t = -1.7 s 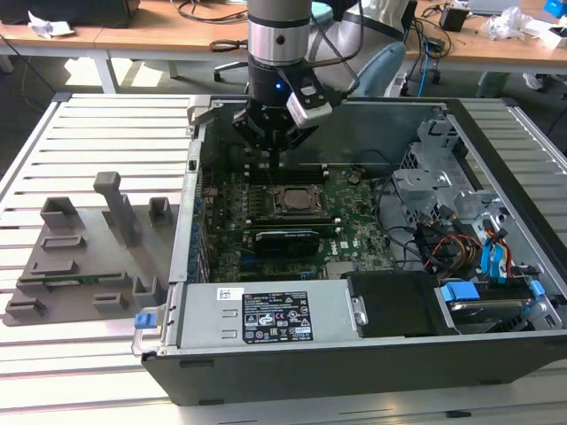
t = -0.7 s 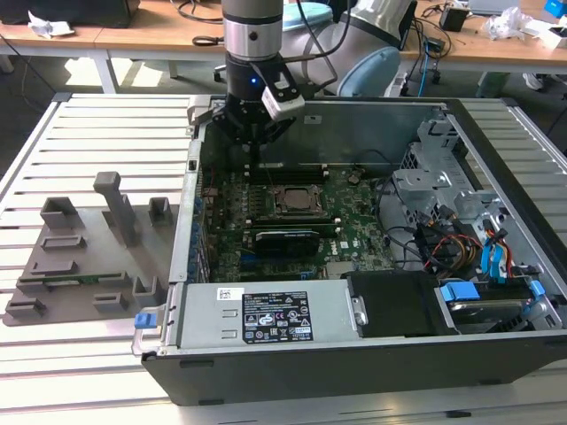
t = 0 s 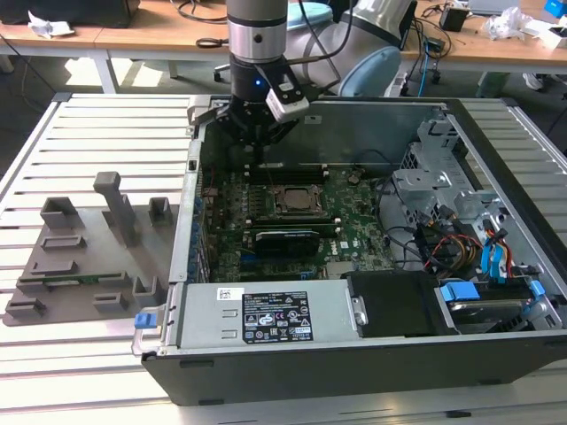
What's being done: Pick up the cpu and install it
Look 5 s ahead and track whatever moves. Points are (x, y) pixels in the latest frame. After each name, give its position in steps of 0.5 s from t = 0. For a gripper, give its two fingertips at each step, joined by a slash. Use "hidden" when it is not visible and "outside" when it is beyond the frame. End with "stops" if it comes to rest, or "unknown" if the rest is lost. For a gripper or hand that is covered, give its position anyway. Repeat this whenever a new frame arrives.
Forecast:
thin metal socket lever: (269, 177) (270, 177) (273, 177) (279, 177) (285, 178) (290, 178) stops
gripper: (258, 163)/(258, 163) (261, 163)/(261, 163) (263, 163)/(263, 163) (267, 163)/(267, 163) (271, 163)/(271, 163) (274, 163)/(274, 163) (277, 162)/(277, 162) stops

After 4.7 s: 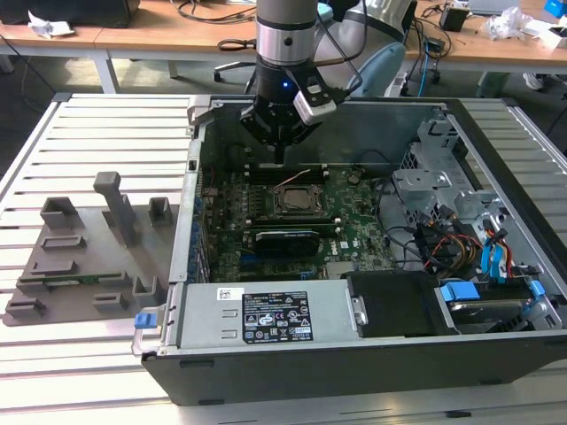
gripper: (279, 164)/(278, 164) (279, 166)/(278, 166) (279, 169)/(278, 169) (281, 172)/(280, 172) (281, 172)/(281, 172) (283, 176)/(283, 176) (287, 177)/(287, 177) (291, 179)/(291, 179) (294, 182)/(293, 182) stops

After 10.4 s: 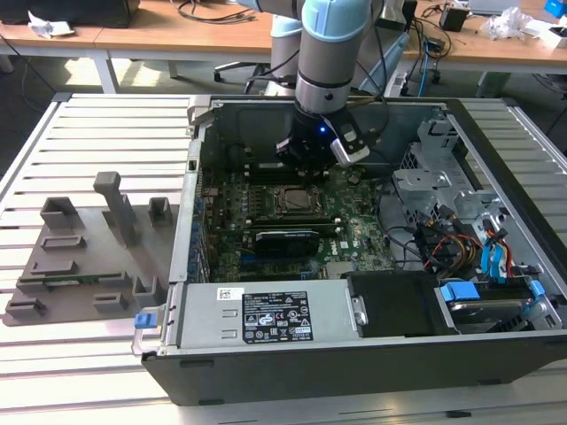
gripper: (307, 183)/(306, 183) (307, 183)/(307, 183) (308, 192)/(308, 192) (309, 200)/(309, 200) (311, 190)/(311, 190) (313, 183)/(312, 183) (313, 182)/(312, 182) (313, 182)/(312, 182) (313, 183)/(313, 183) (313, 189)/(313, 189) (313, 194)/(313, 194)

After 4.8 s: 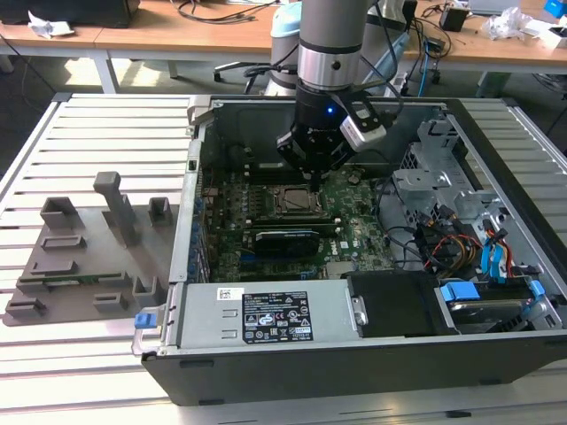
gripper: (313, 192)/(313, 192) (313, 196)/(313, 196) (313, 200)/(312, 200) (310, 197)/(310, 197) (307, 201)/(307, 201) (304, 206)/(303, 206) (297, 206)/(297, 206) (290, 212)/(290, 212) (288, 216)/(287, 216) (277, 219)/(276, 219) (271, 221)/(271, 221)

